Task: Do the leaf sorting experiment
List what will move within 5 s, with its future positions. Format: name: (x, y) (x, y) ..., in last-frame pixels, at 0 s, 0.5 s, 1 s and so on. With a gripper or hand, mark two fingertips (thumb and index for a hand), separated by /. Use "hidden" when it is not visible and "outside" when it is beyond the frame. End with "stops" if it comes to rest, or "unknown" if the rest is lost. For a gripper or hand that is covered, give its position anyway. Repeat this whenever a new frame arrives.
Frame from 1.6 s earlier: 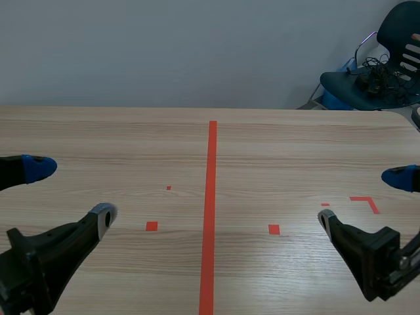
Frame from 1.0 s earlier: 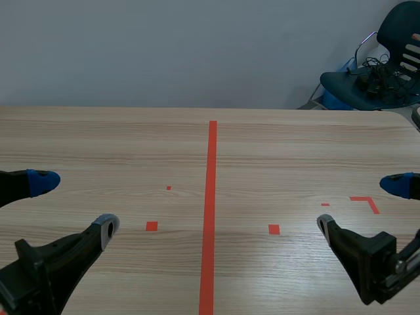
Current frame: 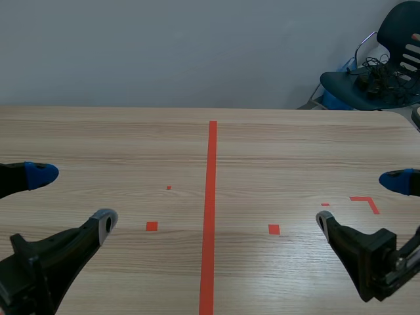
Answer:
white card with round leaf: hidden hidden hidden (138, 277) (190, 257) (190, 257) (190, 257) (190, 257) (185, 257) (319, 190) (398, 159)
human hand: outside outside outside (116, 278)/(147, 270) (169, 245)/(220, 245) outside outside outside outside outside outside
robot's right gripper: (321, 213)/(379, 180) (321, 206)/(379, 173) (322, 207)/(379, 173) (322, 207)/(379, 173) (321, 207)/(379, 173) (321, 207)/(379, 173) (237, 250)/(281, 199) (172, 288)/(210, 238) (184, 259)/(187, 255) (292, 157)/(296, 155) (402, 162)/(406, 163)

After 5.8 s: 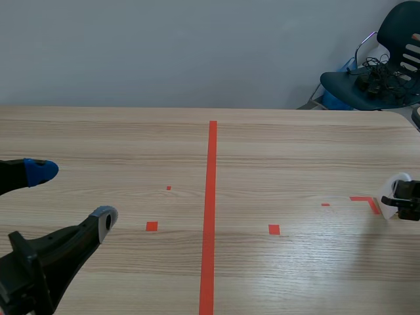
white card with fern leaf: hidden hidden (154, 260) (217, 213) (217, 213) (217, 213) (217, 213) (218, 213) (213, 178) (30, 179) (15, 203)
human hand: outside outside (135, 250)/(165, 239) (194, 214)/(242, 198) outside outside outside outside outside outside outside
robot's left gripper: (64, 176)/(115, 214) (64, 176)/(115, 214) (64, 176)/(115, 214) (64, 176)/(115, 214) (70, 175)/(120, 216) (150, 213)/(183, 256) (205, 198)/(240, 236) (218, 217)/(220, 219) (210, 184)/(211, 184) (32, 182)/(33, 182) (1, 196)/(26, 194)
robot's right gripper: (397, 181)/(412, 183) (391, 110)/outside (323, 141)/(369, 113) (321, 157)/(368, 136) (328, 150)/(376, 130) (335, 146)/(383, 126) stops

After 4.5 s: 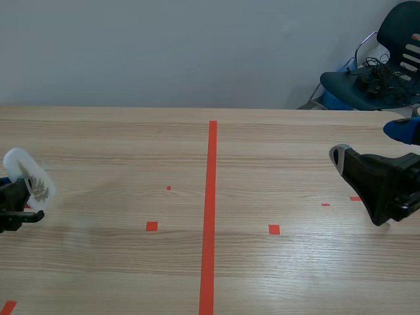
white card with fern leaf: (30, 179) (15, 203) (15, 203) hidden (15, 203) stops
white card with lobed green leaf: hidden hidden hidden (186, 215) (188, 217) (189, 218) (189, 218) (193, 219) (139, 193) (57, 213) (43, 218)
robot's left gripper: (32, 182)/(33, 182) (1, 196)/(26, 194) (8, 100)/(52, 123) (58, 117)/(102, 154) (69, 152)/(111, 196) (127, 219)/(161, 253) (179, 200)/(214, 233) (194, 218)/(195, 219) (165, 183)/(165, 183) (44, 207)/(45, 207) (28, 208)/(54, 205)
robot's right gripper: (335, 146)/(383, 126) (335, 146)/(383, 126) (356, 134)/(408, 114) (377, 123)/outside (376, 128)/outside stops

